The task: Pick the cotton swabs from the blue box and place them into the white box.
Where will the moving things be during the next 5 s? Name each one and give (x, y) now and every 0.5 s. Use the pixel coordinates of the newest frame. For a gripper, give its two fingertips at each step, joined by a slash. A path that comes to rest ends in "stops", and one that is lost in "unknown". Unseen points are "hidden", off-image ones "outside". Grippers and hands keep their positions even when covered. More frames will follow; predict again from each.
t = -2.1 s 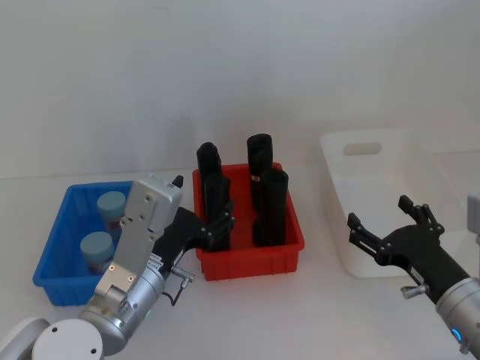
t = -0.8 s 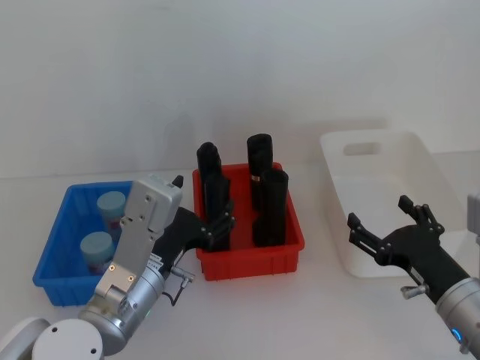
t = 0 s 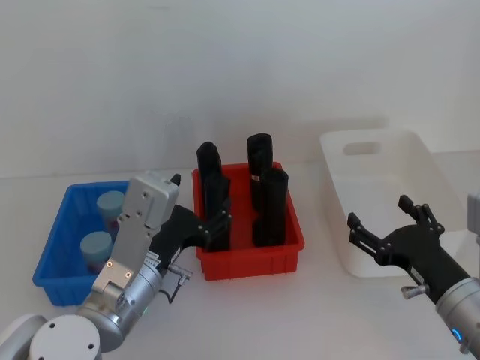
cotton swab jar with light blue lid: (98, 253) (98, 253) (98, 253) (98, 253) (98, 253) (98, 253) (99, 246) (109, 225) (136, 199) (181, 185) (207, 180)
robot's left gripper: (177, 181)/(225, 204) (144, 185)/(192, 202) (104, 200)/(151, 210) (84, 217)/(128, 225) (72, 233)/(114, 240) (73, 239)/(113, 245) (84, 232)/(111, 237) (87, 203)/(115, 210) (117, 172)/(145, 182) (170, 154)/(197, 169) (201, 146)/(227, 164)

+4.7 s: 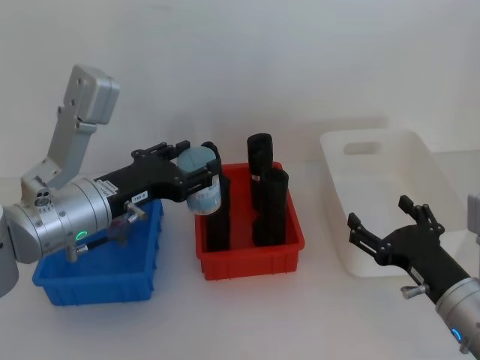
cotton swab jar with light blue lid: (200, 181) (212, 179) (223, 178) (225, 178) (225, 178) (225, 177) (224, 175) (224, 174) (253, 168) (296, 161) (344, 160)
robot's left gripper: (187, 149)/(213, 166) (206, 145)/(232, 164) (212, 144)/(238, 163) (214, 144)/(240, 163) (214, 144)/(240, 163) (214, 144)/(240, 163) (213, 143)/(239, 162) (207, 140)/(246, 168) stops
robot's right gripper: (351, 217)/(400, 200) (343, 220)/(391, 200) (302, 225)/(346, 196) (253, 227)/(293, 189) (230, 218)/(267, 179) (214, 210)/(250, 171) (213, 196)/(236, 171) (211, 192)/(234, 168) (227, 187)/(251, 165) (282, 177)/(308, 158) (335, 171)/(362, 158)

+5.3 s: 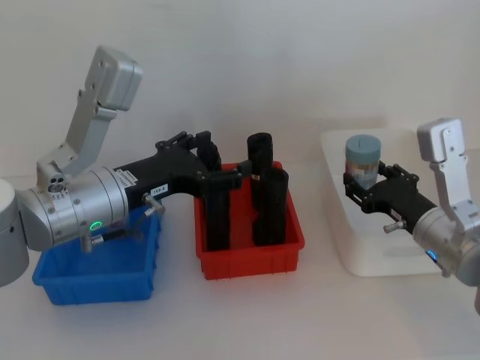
cotton swab jar with light blue lid: (362, 164) (364, 174) (361, 234) (361, 234) (361, 234) hidden hidden hidden hidden (361, 234) hidden
robot's left gripper: (207, 140)/(246, 168) (207, 140)/(246, 168) (207, 140)/(246, 168) (207, 140)/(246, 168) (204, 145)/(244, 173) (194, 158)/(238, 185) (185, 173)/(232, 197) (180, 182)/(228, 205) stops
robot's right gripper: (347, 176)/(373, 165) (350, 186)/(375, 176) (346, 194)/(384, 179) (347, 190)/(387, 175) (348, 193)/(389, 177) (350, 201)/(393, 185) (351, 210)/(397, 193) (351, 217)/(400, 199) (351, 217)/(400, 200) (344, 216)/(390, 198) (317, 209)/(359, 188)

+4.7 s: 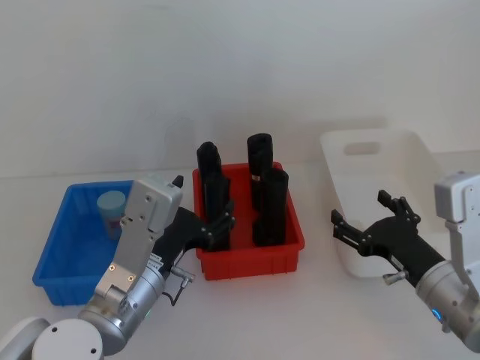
black roll of garbage bags: (272, 208) (272, 208) (272, 208) (271, 207) (270, 203) (274, 180) (299, 147) (340, 137) (374, 153) (385, 193) (387, 224)
robot's right gripper: (335, 214)/(380, 195) (303, 202)/(342, 180) (275, 192)/(310, 170) (255, 190)/(285, 168) (251, 186)/(266, 175) (259, 155)/(272, 146) (287, 111)/(301, 103) (331, 102)/(347, 95) (370, 112)/(386, 106) (372, 120)/(408, 108) (370, 124)/(418, 108)

